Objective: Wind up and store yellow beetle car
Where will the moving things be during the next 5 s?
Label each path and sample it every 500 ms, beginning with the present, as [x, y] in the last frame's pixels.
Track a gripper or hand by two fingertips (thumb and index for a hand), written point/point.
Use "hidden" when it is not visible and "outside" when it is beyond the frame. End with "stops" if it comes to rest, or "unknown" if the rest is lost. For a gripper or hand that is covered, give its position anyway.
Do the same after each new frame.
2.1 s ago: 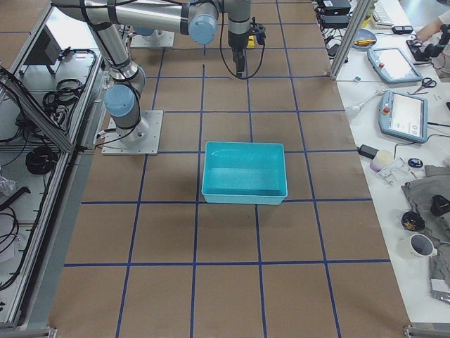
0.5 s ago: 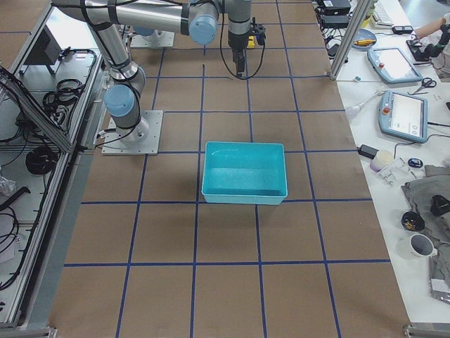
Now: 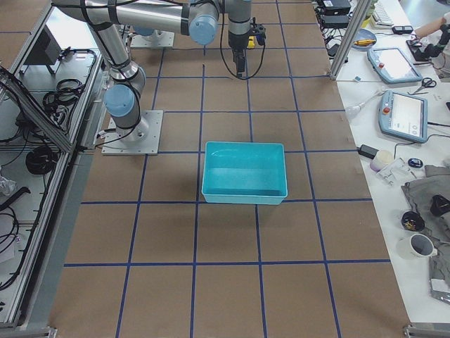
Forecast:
robot's left gripper: outside outside outside outside [255, 10]/[244, 16] [258, 27]/[244, 27] [261, 34]/[246, 33] [263, 36]/[248, 36] [261, 37]/[247, 38] [259, 39]/[247, 39] [257, 40]/[247, 40]

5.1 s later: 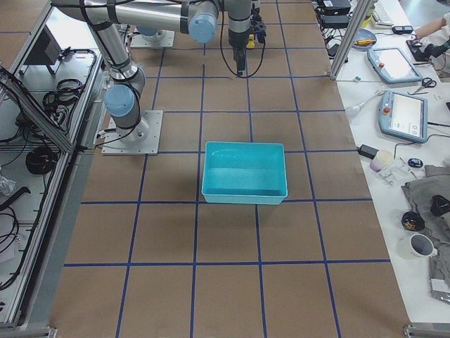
yellow beetle toy car: [250, 42] [250, 42] [250, 40] [250, 38] [250, 35] [250, 33] [249, 32] [249, 31] [250, 39] [252, 61] [254, 84]
robot's left gripper: [256, 40]/[248, 40] [255, 41]/[249, 41] [255, 40]/[249, 40] [256, 38]/[250, 38] [255, 35]/[249, 35] [255, 32]/[249, 32] [255, 30]/[249, 30] [255, 30]/[249, 29] [258, 28]/[246, 28] stops

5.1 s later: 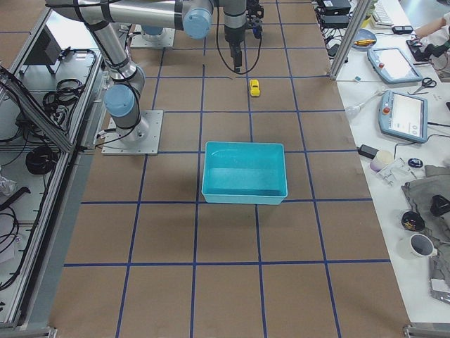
yellow beetle toy car: [255, 87] [257, 106] [259, 124] [261, 142] stops
robot's left gripper: [259, 26]/[245, 26] [257, 16]/[244, 19] outside/[242, 3] outside outside outside outside outside stops
robot's right gripper: [234, 58]/[237, 73] [234, 59]/[237, 72] [234, 59]/[237, 72] [234, 60]/[238, 74] [234, 74]/[241, 87] [238, 99]/[251, 109] [243, 119]/[262, 123] [252, 133]/[272, 133] [253, 138]/[272, 138] [254, 142]/[273, 142] [258, 145]/[269, 144]

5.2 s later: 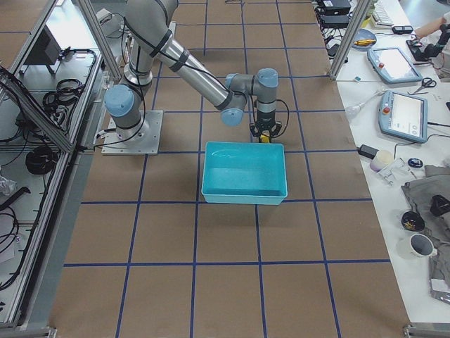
yellow beetle toy car: [264, 142] [266, 130] [267, 121] [260, 137] [253, 153] [246, 169] [242, 172] stops
human hand: outside outside outside outside outside outside outside [423, 34]/[413, 35] [404, 25]/[395, 27] [385, 16]/[377, 19] [373, 11]/[366, 14]
robot's right gripper: [260, 144]/[270, 143] [263, 131]/[273, 130] [262, 116]/[272, 116] [258, 132]/[269, 133] [246, 157]/[257, 159] [241, 165]/[251, 168] [236, 168]/[247, 170] [234, 160]/[254, 165] [228, 134]/[247, 145] [230, 95]/[235, 111] [234, 64]/[234, 78]

